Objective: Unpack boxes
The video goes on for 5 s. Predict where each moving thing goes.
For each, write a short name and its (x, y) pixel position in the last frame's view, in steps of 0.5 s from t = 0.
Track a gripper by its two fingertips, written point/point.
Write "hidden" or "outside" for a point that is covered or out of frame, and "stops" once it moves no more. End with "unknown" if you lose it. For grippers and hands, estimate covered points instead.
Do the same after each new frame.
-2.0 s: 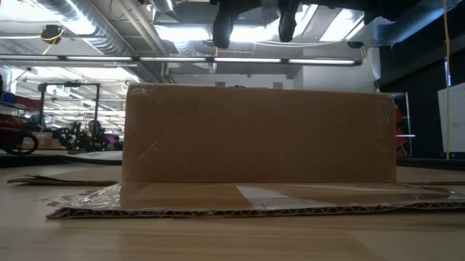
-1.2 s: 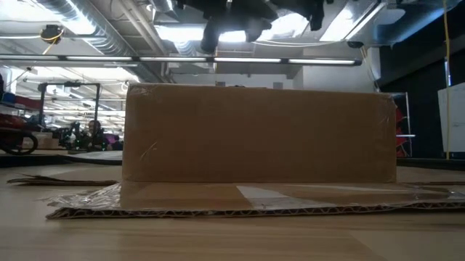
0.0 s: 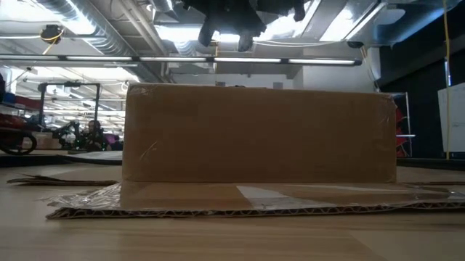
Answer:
gray box cutter: hidden hidden (254, 10) (258, 15) (265, 20) (268, 21) (260, 40) (254, 53) (257, 56) (259, 59) (257, 55)
left gripper: (203, 46)/(243, 51) (202, 47)/(248, 50) (201, 48)/(252, 50) (197, 48)/(249, 51) (190, 42)/(241, 49) (186, 25)/(234, 32) (205, 34)/(235, 24) (201, 47)/(235, 33) (201, 47)/(236, 33) (201, 47)/(237, 34) (195, 64)/(240, 53)
right gripper: outside outside outside outside (260, 4)/(272, 8) (267, 15)/(274, 23) (266, 35)/(270, 44) (259, 48)/(262, 57) (262, 51)/(266, 61) (265, 54)/(270, 64) (269, 52)/(270, 64)

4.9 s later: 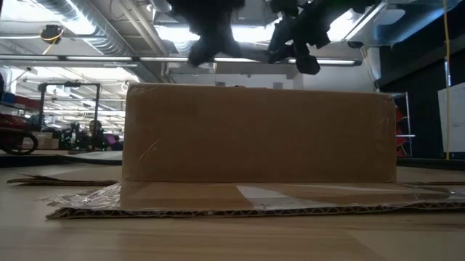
gray box cutter: (257, 54) (255, 55) (251, 51) (246, 45) (240, 44) (235, 45) (231, 46) (230, 46) (230, 47) (228, 49) (218, 51)
left gripper: (194, 65)/(238, 56) (201, 57)/(244, 45) (207, 53)/(244, 47) (208, 58)/(241, 56) (209, 64)/(239, 62) (210, 65)/(238, 62) (210, 67)/(237, 65) (209, 66)/(234, 59) (209, 67)/(234, 59) (209, 68)/(233, 59) (203, 70)/(225, 63)
right gripper: (268, 51)/(270, 63) (268, 52)/(271, 65) (265, 49)/(266, 62) (259, 45)/(260, 58) (253, 44)/(252, 57) (247, 45)/(245, 55) (243, 45)/(241, 55) (242, 45)/(240, 54) (242, 45)/(241, 55) (242, 45)/(243, 57) (242, 47)/(248, 62)

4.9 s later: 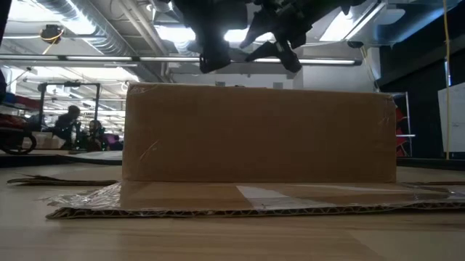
brown cardboard box: (258, 141) (258, 141) (258, 141) (258, 141) (258, 142) (257, 142) (256, 143) (249, 143) stops
gray box cutter: (220, 51) (209, 47) (184, 36) (150, 18) (125, 12) (111, 23) (97, 34) (89, 40) stops
left gripper: (205, 72)/(227, 63) (197, 65)/(217, 62) (181, 52)/(193, 49) (148, 30)/(165, 29) (123, 24)/(148, 23) (121, 46)/(141, 39) (119, 69)/(134, 55) (116, 83)/(131, 69) (115, 85)/(131, 72) stops
right gripper: (240, 47)/(246, 61) (248, 46)/(258, 64) (254, 36)/(267, 56) (261, 26)/(273, 44) (265, 33)/(275, 46) (264, 59)/(275, 68) (262, 85)/(275, 90) (260, 91)/(271, 96) stops

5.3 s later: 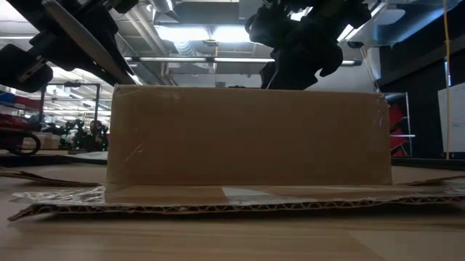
brown cardboard box: (247, 144) (248, 144) (249, 143) (251, 143) (253, 143) stops
gray box cutter: (90, 44) (87, 44) (81, 41) (78, 37) (77, 36) (79, 40) (79, 41) (79, 40) (80, 40) (83, 42) (89, 45)
left gripper: (118, 88)/(134, 75) (118, 89)/(134, 76) (116, 89)/(132, 75) (112, 87)/(128, 72) (109, 84)/(125, 70) (106, 82)/(123, 67) (105, 82)/(122, 67) (105, 82)/(123, 67) (106, 82)/(123, 67) (110, 85)/(126, 69) (116, 89)/(133, 74)
right gripper: (261, 91)/(271, 96) (262, 91)/(272, 96) (262, 91)/(272, 95) (263, 89)/(272, 94) (263, 89)/(272, 94) (263, 91)/(274, 97) (258, 91)/(273, 97) (253, 90)/(275, 95) (248, 90)/(278, 93) (240, 91)/(271, 97) (227, 96)/(250, 107)

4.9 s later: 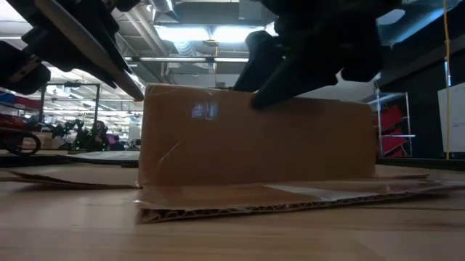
gray box cutter: (89, 45) (90, 46) (109, 39) (127, 29) (103, 35) (110, 47) (112, 51) (108, 51) (114, 54) (119, 57) (120, 55)
left gripper: (116, 88)/(132, 73) (117, 89)/(134, 75) (134, 79)/(149, 65) (150, 66)/(164, 52) (125, 71)/(140, 57) (132, 85)/(147, 72) (134, 89)/(149, 76) (129, 90)/(144, 76) (135, 92)/(149, 79) (139, 95)/(154, 82) (140, 93)/(155, 80)
right gripper: (230, 96)/(253, 107) (218, 96)/(238, 107) (208, 91)/(224, 107) (199, 97)/(213, 116) stops

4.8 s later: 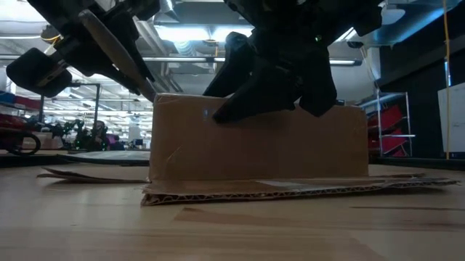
gray box cutter: (119, 57) (120, 52) (121, 48) (110, 50) (123, 59) (126, 66) (126, 68) (129, 66) stops
left gripper: (139, 95)/(155, 81) (142, 91)/(157, 77) (144, 87)/(158, 73) (130, 85)/(144, 72) (140, 92)/(154, 80) (143, 98)/(157, 86) (144, 100)/(158, 88) (147, 99)/(161, 88) stops

